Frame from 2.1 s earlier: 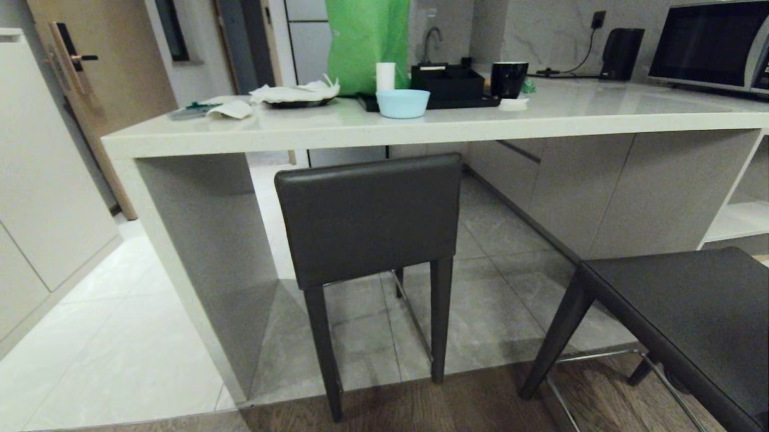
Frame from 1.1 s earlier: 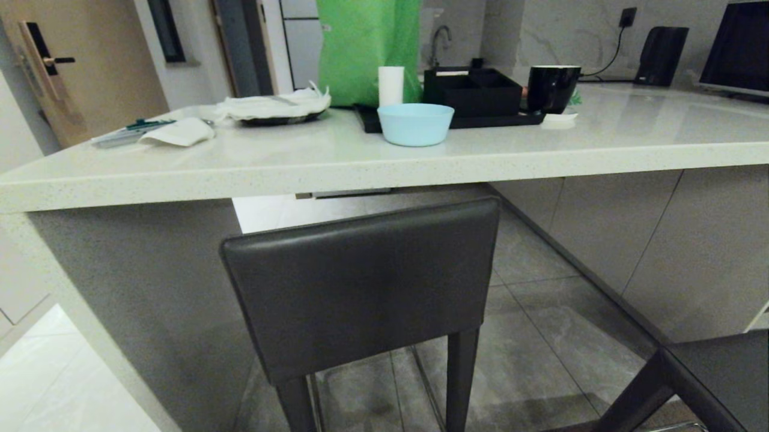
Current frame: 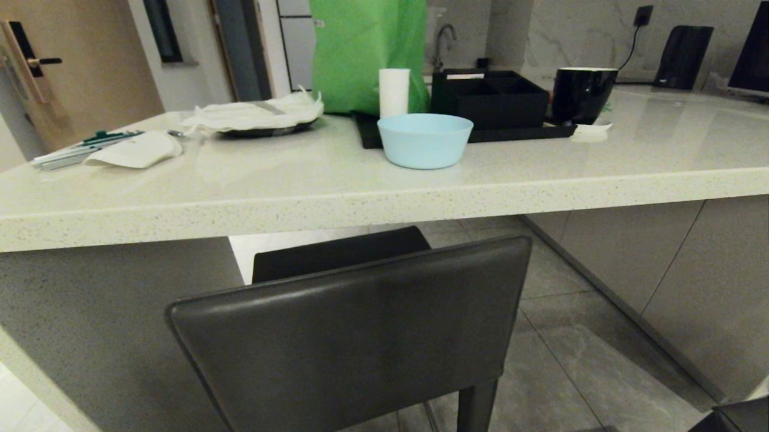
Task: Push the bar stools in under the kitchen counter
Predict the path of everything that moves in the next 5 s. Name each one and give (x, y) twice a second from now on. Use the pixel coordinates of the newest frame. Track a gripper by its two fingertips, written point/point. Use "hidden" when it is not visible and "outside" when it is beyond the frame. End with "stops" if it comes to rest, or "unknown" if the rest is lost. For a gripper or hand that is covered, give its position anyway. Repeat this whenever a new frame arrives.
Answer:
robot's left gripper: outside outside outside outside (103, 375)/outside (170, 375)/outside (200, 333)/(235, 398) (209, 328)/(248, 379) (217, 328)/(257, 374) (234, 290)/(275, 326) (239, 294)/(279, 332)
robot's right gripper: outside outside outside outside (690, 363)/(727, 316) (606, 329)/(607, 273) (552, 307)/(553, 260) (511, 296)/(516, 254) (471, 317)/(481, 268) (469, 330)/(478, 275) (467, 342)/(474, 281)

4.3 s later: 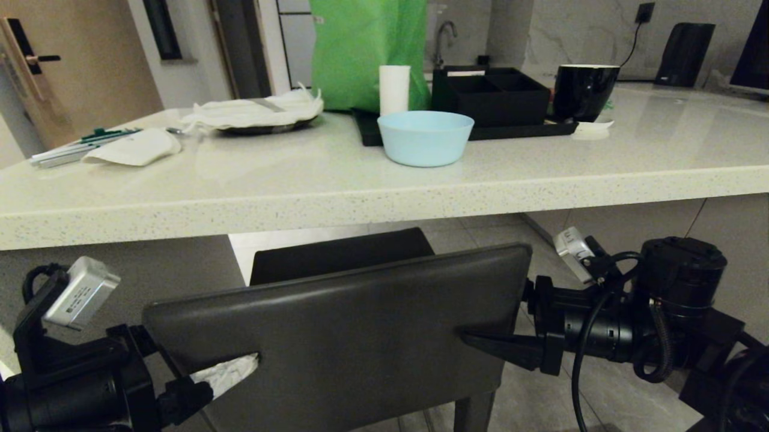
robot's left gripper: (226, 305)/(267, 345) (236, 292)/(277, 327) (242, 295)/(279, 339) (250, 330)/(261, 418) (243, 329)/(256, 406) (245, 320)/(260, 392) (245, 320)/(258, 395) (239, 324)/(251, 405) (235, 322)/(246, 406) stops
robot's right gripper: (466, 324)/(476, 271) (467, 338)/(475, 279) (468, 343)/(475, 280) (469, 342)/(475, 280) (466, 346)/(473, 285) (465, 352)/(471, 290) stops

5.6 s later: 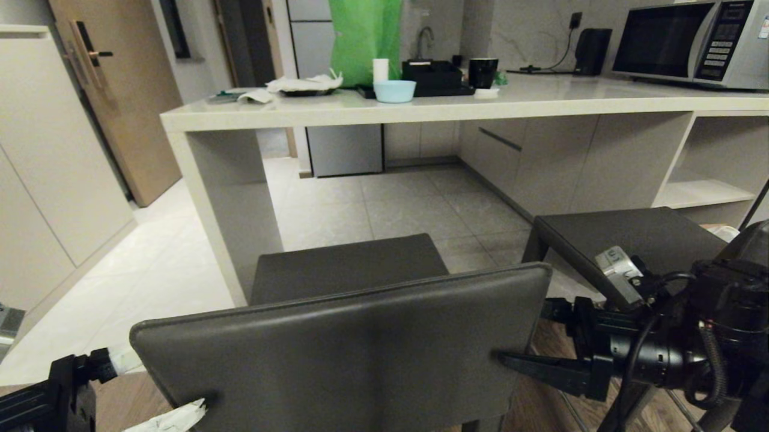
robot's left gripper: (193, 322)/(215, 390) (116, 328)/(153, 369) (67, 325)/(108, 349) (73, 382)/outside outside outside outside outside stops
robot's right gripper: (506, 341)/(511, 288) (591, 326)/(601, 286) (650, 258)/(714, 248) (734, 269)/outside outside outside outside outside outside outside outside

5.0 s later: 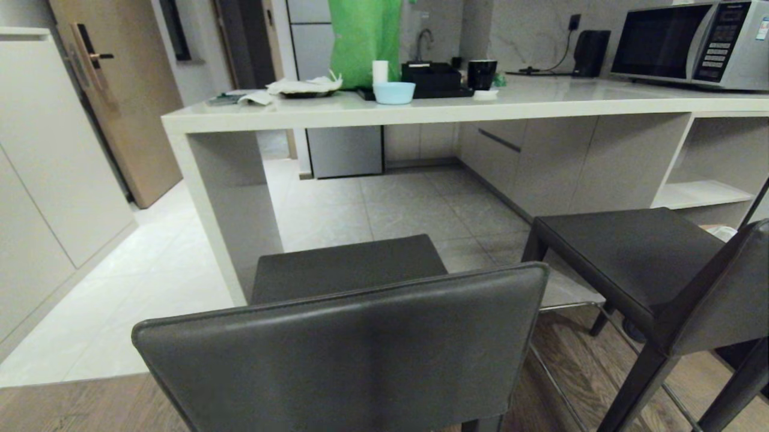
dark gray leather bar stool: (346, 349) (346, 349) (346, 349) (346, 349) (346, 349) (346, 349) (351, 340) (358, 327) (356, 328) (296, 327) (232, 326)

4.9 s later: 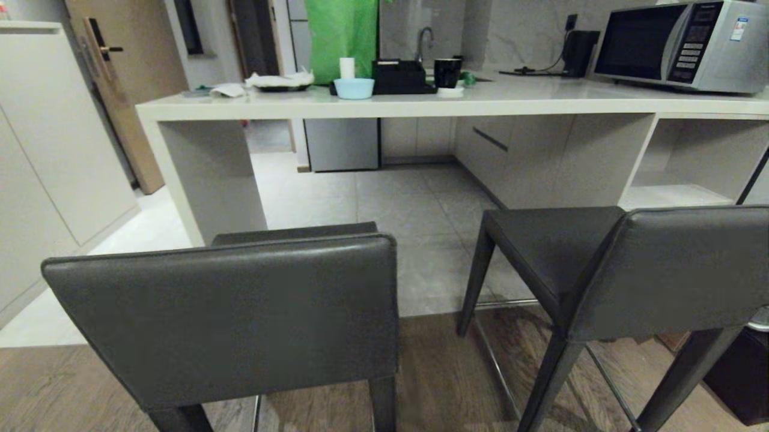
dark gray leather bar stool: (238, 326) (196, 324) (156, 321) (129, 318) (104, 314) (86, 314) (75, 317) (70, 324) stops
robot's left gripper: outside outside outside outside outside outside outside outside outside outside (123, 292)/(124, 293)
robot's right gripper: outside outside outside outside outside outside outside outside outside outside (728, 280)/(729, 280)

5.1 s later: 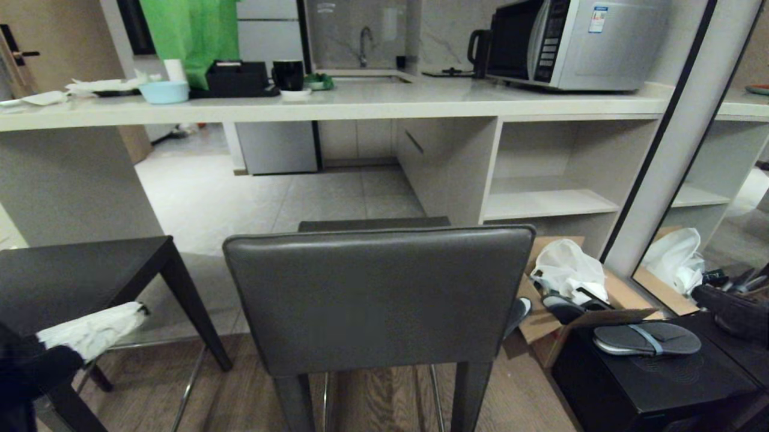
robot's left gripper: (149, 291)/(150, 293) (218, 295)/(222, 303) (227, 284)/(241, 318) (208, 288)/(230, 319) (231, 263)/(255, 293) (254, 267)/(279, 299) (227, 279)/(255, 309) (225, 287)/(245, 309) (236, 295)/(237, 296) (237, 307)/(238, 308) (236, 308)/(237, 309)
robot's right gripper: (703, 271)/(704, 271) (598, 276)/(598, 273) (556, 303)/(554, 273) (542, 310)/(534, 269) (531, 300)/(527, 259) (524, 291)/(524, 253) (534, 290)/(539, 252) (548, 307)/(555, 271) (551, 306)/(558, 268) (555, 287)/(574, 261) (557, 288)/(576, 262)

